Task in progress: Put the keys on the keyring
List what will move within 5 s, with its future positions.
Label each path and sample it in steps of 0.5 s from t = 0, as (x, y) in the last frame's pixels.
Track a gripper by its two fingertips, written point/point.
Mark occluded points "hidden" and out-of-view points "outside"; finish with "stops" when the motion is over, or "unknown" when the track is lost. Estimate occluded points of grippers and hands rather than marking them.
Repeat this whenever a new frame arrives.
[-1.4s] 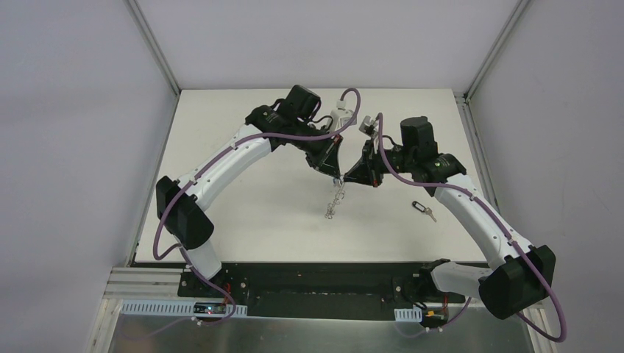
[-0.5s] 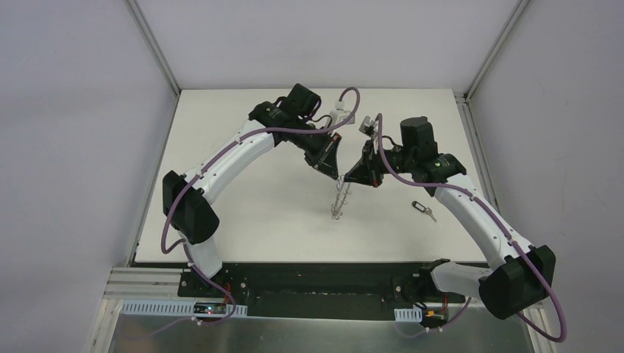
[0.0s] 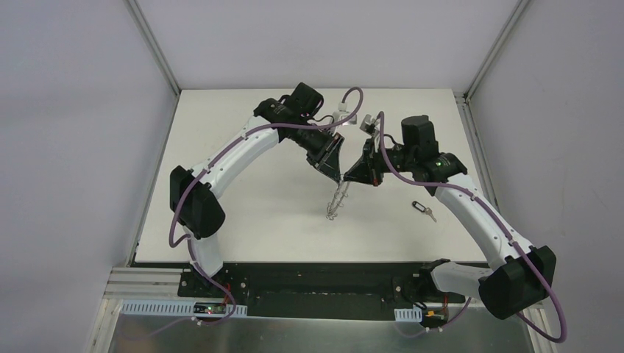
large metal keyring with small loops: (337, 197) (340, 191) (343, 186) (344, 185) (342, 188) (337, 191) (332, 194) (334, 194) (338, 190) (340, 180) (343, 175)
key with blue tag: (340, 184) (340, 182) (340, 179) (341, 179) (339, 180) (336, 183) (333, 186) (334, 185) (334, 179) (331, 173) (331, 170)
robot's left gripper: (339, 175)/(342, 178) (337, 165)/(341, 173) (342, 166)/(344, 173) (345, 165)/(346, 169) (346, 165)/(347, 167) (339, 168)/(339, 170) (338, 174)/(338, 175) (339, 173)/(339, 175) (338, 165)/(340, 168) (343, 157)/(344, 159) (344, 158)/(345, 160)
robot's right gripper: (344, 177)/(344, 177) (343, 173)/(343, 173) (345, 165)/(345, 165) (345, 165)/(345, 165) (346, 164)/(346, 164) (346, 167)/(348, 160) (341, 170)/(342, 165) (338, 170)/(338, 170) (338, 163)/(338, 163) (341, 152)/(341, 152) (344, 150)/(344, 150)

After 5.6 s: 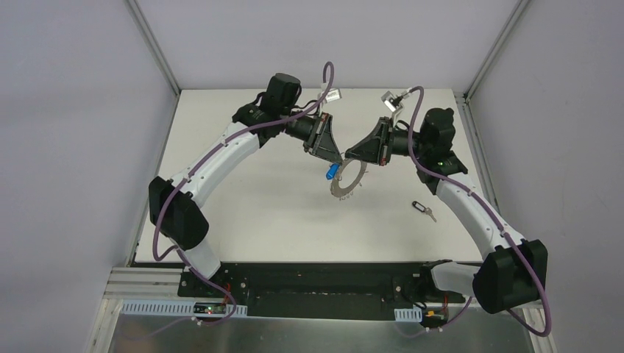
large metal keyring with small loops: (348, 176) (338, 187) (340, 188) (340, 189) (338, 187) (339, 183) (340, 182) (340, 186) stops
robot's left gripper: (343, 158)/(344, 159) (340, 166)/(341, 167) (340, 173)/(341, 174) (340, 173)/(341, 174) (336, 172)/(338, 177) (337, 156)/(339, 163) (339, 159)/(340, 164) (340, 158)/(342, 163) (343, 163)/(343, 165) (340, 168)/(341, 169) (339, 169)/(341, 172)
robot's right gripper: (345, 153)/(345, 153) (345, 167)/(345, 166) (342, 170)/(342, 168) (341, 172)/(341, 172) (343, 161)/(343, 161) (344, 162)/(344, 162) (344, 164)/(344, 164) stops

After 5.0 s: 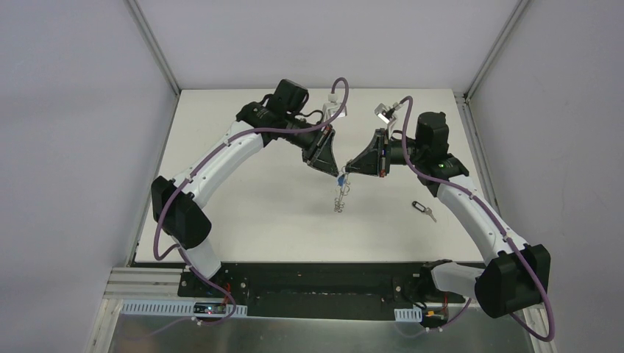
key with blue tag: (341, 179) (340, 180) (343, 180) (337, 177) (336, 186) (339, 190) (336, 188) (337, 189) (342, 178) (338, 179) (332, 188)

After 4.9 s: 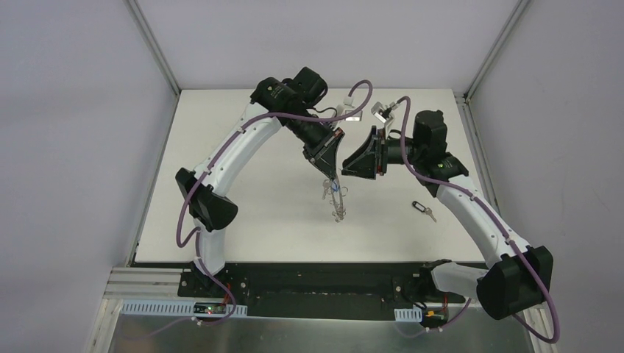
large metal keyring with small loops: (337, 197) (338, 196) (339, 192) (340, 180) (344, 180) (341, 193) (338, 190) (337, 191) (338, 184) (340, 177) (341, 179)
key with blue tag: (331, 188) (335, 189) (339, 184) (336, 174) (337, 176) (339, 187) (337, 185) (336, 189) (337, 179) (336, 172) (337, 173)
robot's left gripper: (337, 175)/(337, 177) (339, 178)/(340, 179) (337, 171)/(339, 174) (343, 155)/(344, 158) (344, 161)/(345, 161) (340, 175)/(341, 176) (338, 177)/(339, 178) (338, 177)/(339, 178) (341, 158)/(343, 162) stops
robot's right gripper: (341, 171)/(342, 164) (338, 170)/(338, 169) (341, 164)/(341, 164) (343, 154)/(343, 154) (345, 154)/(345, 154) (344, 166)/(345, 161) (341, 172)/(342, 167) (339, 171)/(339, 171) (343, 155)/(343, 155) stops

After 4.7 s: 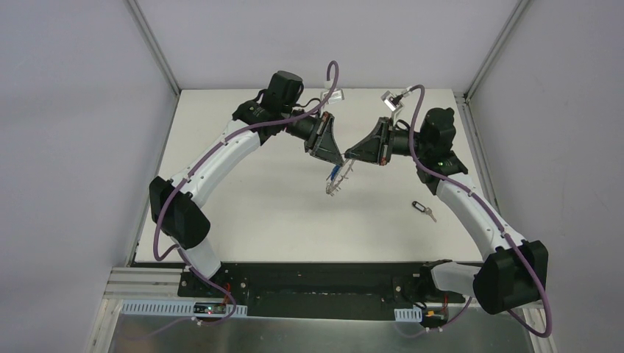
large metal keyring with small loops: (340, 176) (341, 181) (343, 197) (341, 194) (336, 203) (337, 200) (338, 193) (339, 186) (337, 188) (336, 192) (339, 198)
key with blue tag: (334, 173) (340, 173) (334, 192) (336, 190) (334, 188) (334, 189) (336, 185) (338, 181) (338, 185) stops
robot's left gripper: (345, 159)/(346, 161) (345, 159)/(346, 159) (342, 176)/(342, 177) (340, 178)/(341, 179) (340, 178)/(341, 179) (339, 178)/(340, 180) (340, 173)/(341, 177) (341, 166)/(342, 168) (341, 166)/(341, 167) (337, 176)/(338, 176) (337, 176)/(338, 177)
robot's right gripper: (345, 153)/(345, 153) (346, 153)/(346, 153) (347, 166)/(348, 161) (342, 174)/(342, 169) (340, 175)/(340, 173) (339, 174)/(339, 174) (342, 163)/(342, 163) (342, 163)/(342, 163) (342, 167)/(342, 165) (340, 172)/(340, 169) (338, 174)/(338, 174)

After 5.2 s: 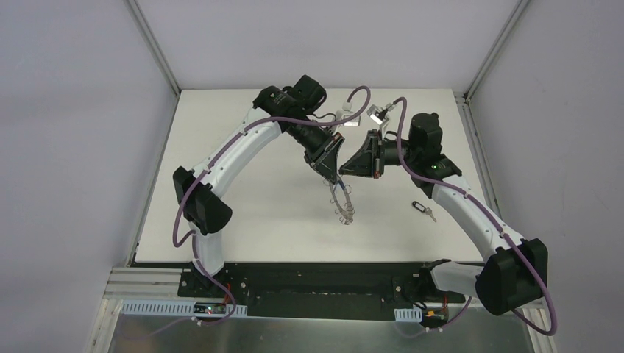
large metal keyring with small loops: (340, 200) (344, 192) (342, 180) (341, 182) (346, 185) (351, 187) stops

